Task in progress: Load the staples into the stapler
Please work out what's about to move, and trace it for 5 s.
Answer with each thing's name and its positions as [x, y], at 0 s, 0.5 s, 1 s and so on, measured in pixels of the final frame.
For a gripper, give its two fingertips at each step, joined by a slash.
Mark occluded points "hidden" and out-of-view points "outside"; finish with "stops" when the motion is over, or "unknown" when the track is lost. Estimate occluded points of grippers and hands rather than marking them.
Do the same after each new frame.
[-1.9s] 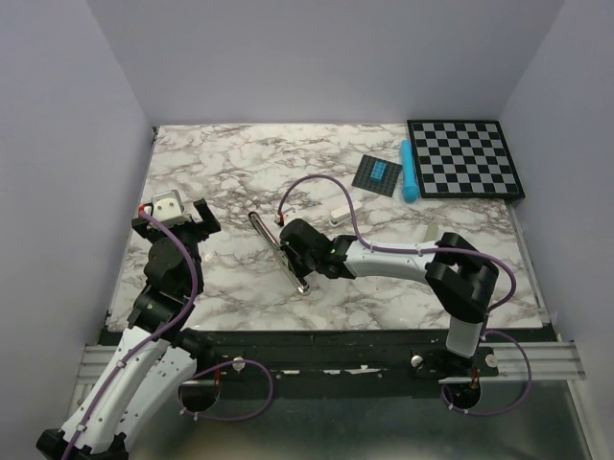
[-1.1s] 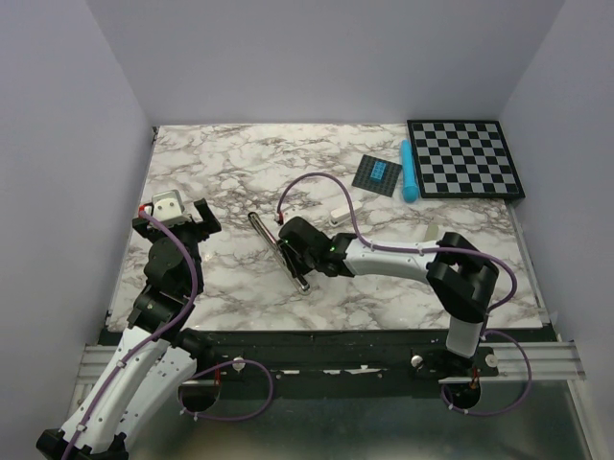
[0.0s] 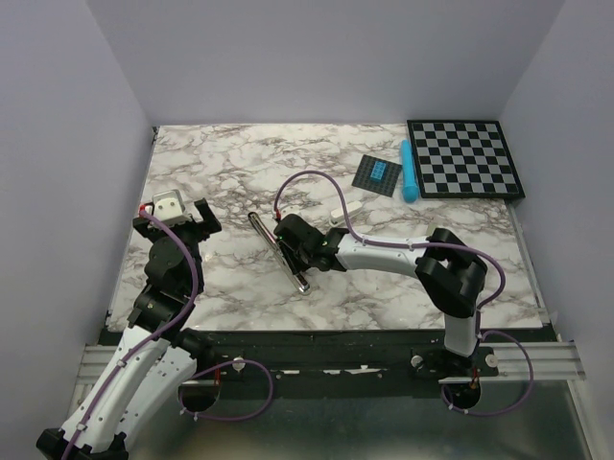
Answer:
grey and black stapler: [278, 252] [278, 252] [278, 252] [278, 252] [278, 252] [278, 252] [278, 254] [277, 257] [282, 262] [288, 266] [295, 266]
robot's left gripper: [164, 209]/[202, 198] [165, 209]/[203, 198] [169, 208]/[207, 199] [197, 207]/[232, 202] [221, 218]/[251, 208] [233, 219]/[259, 209] [239, 228]/[254, 222] [239, 229]/[246, 224] [242, 225]/[250, 219] [248, 228]/[257, 222] [263, 228]/[272, 223]
robot's right gripper: [292, 264]/[303, 257] [299, 271]/[310, 264] [305, 276]/[316, 269] [304, 283]/[314, 276] [303, 286]/[310, 280] stops

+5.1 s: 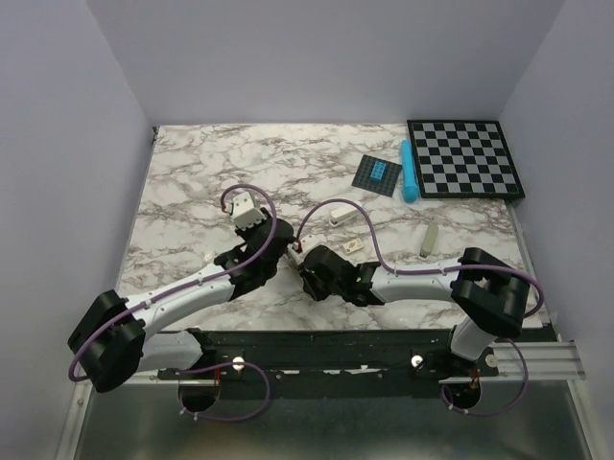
grey and black stapler: [296, 266] [302, 268] [300, 274] [297, 275] [297, 276] [298, 278] stops
robot's left gripper: [267, 226]/[276, 222] [274, 230]/[289, 221] [274, 247]/[293, 242] [263, 242]/[283, 242] [273, 242]/[294, 248] [280, 245]/[305, 257] [284, 249]/[311, 262] [289, 252]/[316, 264] [288, 255]/[315, 266] [288, 249]/[315, 261] [293, 256]/[315, 279]

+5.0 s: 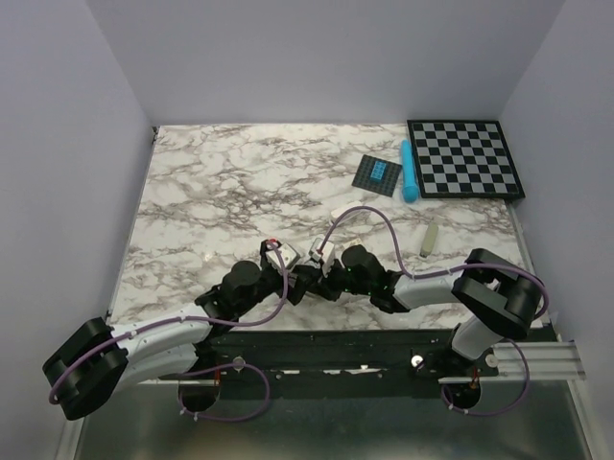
grey and black stapler: [296, 282] [296, 282] [296, 282] [296, 282] [295, 281] [291, 279] [283, 274] [279, 267] [278, 261] [286, 218] [289, 207]
robot's left gripper: [293, 256]/[315, 279] [285, 250]/[310, 270] [234, 222]/[267, 222] [203, 215]/[241, 211] [184, 215]/[223, 211] [177, 216]/[216, 210] stops
robot's right gripper: [308, 285]/[310, 281] [309, 290]/[314, 281] [313, 294]/[325, 276] [311, 282]/[322, 265] [313, 289]/[319, 277] [312, 289]/[316, 282] [301, 286]/[306, 279] [295, 283]/[299, 276] [293, 273]/[298, 266] [292, 232]/[298, 227] [300, 208]/[326, 193]

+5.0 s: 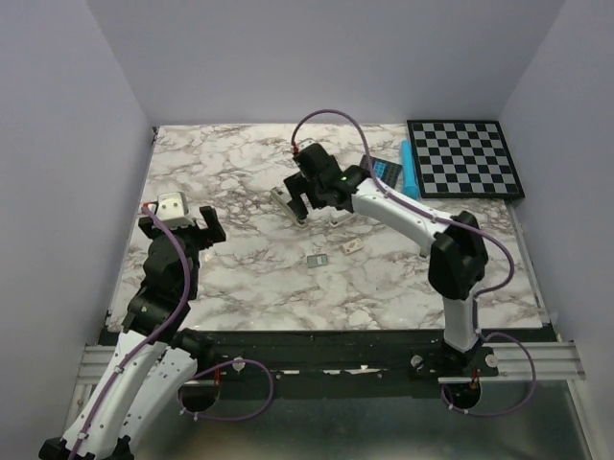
robot's left gripper: [174, 215]/[212, 208] [173, 215]/[211, 208] [175, 214]/[213, 208] [175, 214]/[213, 207] [178, 214]/[215, 208] [214, 208]/[248, 212] [303, 189]/[326, 209] [344, 190]/[358, 207] [351, 199]/[360, 213] [355, 209]/[359, 215] [350, 212]/[355, 219]
robot's right gripper: [305, 205]/[333, 190] [330, 198]/[360, 197] [336, 211]/[359, 212] [352, 223]/[368, 221] [350, 213]/[374, 206] [358, 203]/[383, 201] [373, 216]/[400, 217] [380, 232]/[405, 230] [379, 235]/[402, 233] stops

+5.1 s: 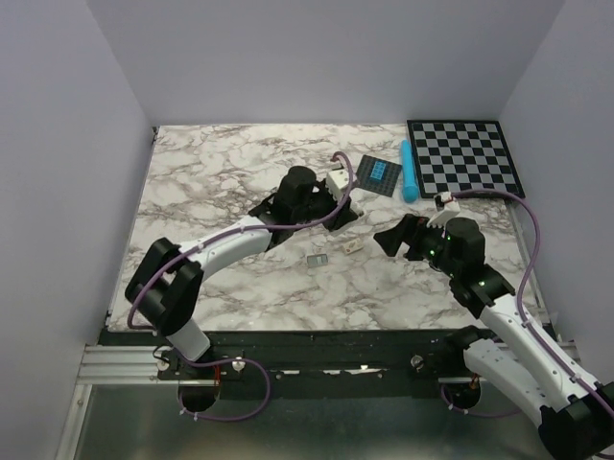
small white stapler: [347, 219] [357, 232] [357, 232] [357, 233] [357, 235] [356, 235] [353, 235] [352, 242] [351, 246] [348, 248] [345, 250]
robot's left gripper: [353, 208]/[358, 216] [363, 226]/[367, 234] [364, 229]/[369, 238] [366, 230]/[370, 240] [356, 228]/[361, 238] [322, 236]/[328, 244] [300, 238]/[317, 247] [291, 212]/[318, 218] [308, 224]/[335, 233] [344, 232]/[357, 249] [349, 246]/[352, 255]
robot's right gripper: [377, 235]/[401, 236] [372, 237]/[389, 237] [373, 235]/[384, 237] [369, 236]/[376, 238] [374, 235]/[374, 235] [384, 229]/[384, 229] [389, 226]/[389, 226] [384, 236]/[384, 236] [381, 240]/[381, 240] [377, 243]/[377, 243] [375, 244]/[375, 244]

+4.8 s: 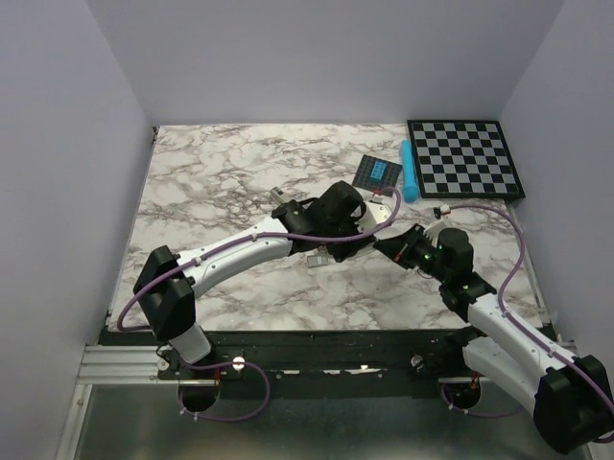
small white stapler: [345, 249] [345, 251] [341, 257] [329, 272] [311, 284] [308, 287] stops
robot's left gripper: [348, 241]/[354, 254] [346, 252]/[349, 260] [345, 259]/[345, 259] [320, 280]/[320, 280] [304, 288]/[304, 289] [303, 272]/[306, 297] [297, 217]/[316, 246] [216, 172]/[257, 178] [193, 178]/[235, 179] [189, 181]/[231, 181] [187, 180]/[228, 180]
robot's right gripper: [375, 243]/[375, 243] [374, 245]/[374, 245] [371, 248]/[373, 249] [373, 253]/[385, 257] [380, 253]/[393, 258] [381, 252]/[395, 256] [375, 251]/[390, 250] [334, 268]/[343, 258] [308, 286]/[311, 272] [302, 289]/[306, 276] [298, 285]/[300, 279]

